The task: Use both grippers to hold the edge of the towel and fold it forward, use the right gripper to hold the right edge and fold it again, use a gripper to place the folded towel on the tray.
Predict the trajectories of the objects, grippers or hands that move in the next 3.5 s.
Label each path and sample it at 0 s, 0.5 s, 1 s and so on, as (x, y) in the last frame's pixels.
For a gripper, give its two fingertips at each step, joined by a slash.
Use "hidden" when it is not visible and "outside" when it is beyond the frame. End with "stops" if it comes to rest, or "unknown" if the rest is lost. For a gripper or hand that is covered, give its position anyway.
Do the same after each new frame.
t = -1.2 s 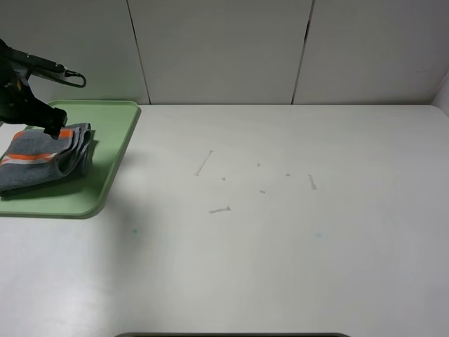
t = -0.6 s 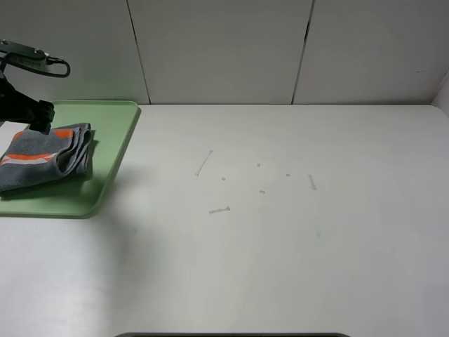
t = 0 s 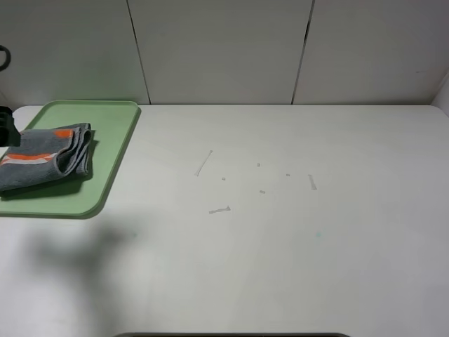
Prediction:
left gripper: (17, 145)/(4, 145) outside outside outside (7, 290)/(2, 286) outside outside outside

